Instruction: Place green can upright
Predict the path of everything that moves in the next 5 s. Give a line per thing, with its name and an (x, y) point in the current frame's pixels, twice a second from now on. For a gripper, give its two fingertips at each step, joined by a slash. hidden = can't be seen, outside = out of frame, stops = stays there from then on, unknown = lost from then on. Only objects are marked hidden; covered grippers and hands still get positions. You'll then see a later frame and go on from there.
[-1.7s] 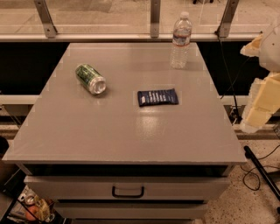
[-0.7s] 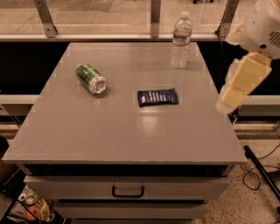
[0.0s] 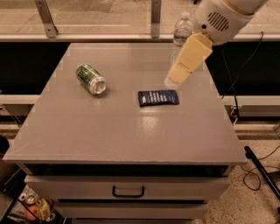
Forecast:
robot gripper: (170, 86)/(195, 31) (151, 83)/(181, 31) (136, 80)/(171, 31) (118, 77)/(164, 35) (96, 77)/(152, 40) (81, 77)/(139, 43) (73, 75)/(129, 43) (68, 75)/(121, 45) (68, 79)/(120, 51) (69, 82)/(120, 57) (63, 83)/(114, 59)

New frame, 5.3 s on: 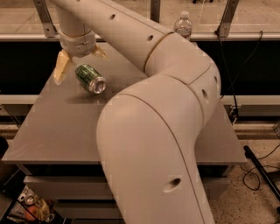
green can: (91, 79) (91, 79) (92, 78) (94, 76) (94, 75) (93, 74) (93, 74) (96, 71) (103, 67) (110, 61) (111, 51)
robot gripper: (57, 83)/(108, 59) (61, 85)/(110, 62) (69, 85)/(108, 65) (80, 85)/(105, 68) (84, 84)/(103, 68) (83, 84)/(103, 68) (83, 84)/(102, 68) (86, 82)/(106, 65) (92, 77)/(112, 60) (98, 70)/(119, 55) (98, 60)/(115, 46)

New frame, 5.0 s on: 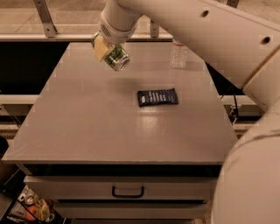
green can: (111, 51) (109, 42) (105, 41) (98, 44) (90, 45) (85, 50) (83, 54) (86, 63) (89, 71) stops
robot gripper: (98, 60)/(115, 46) (96, 50)/(111, 38) (92, 48)/(105, 35) (84, 51)/(96, 36) (77, 53)/(88, 36) (73, 55)/(83, 39) (70, 58)/(80, 43) (73, 65)/(83, 51) (76, 72)/(86, 59) (78, 73)/(89, 61) (78, 73)/(89, 61)

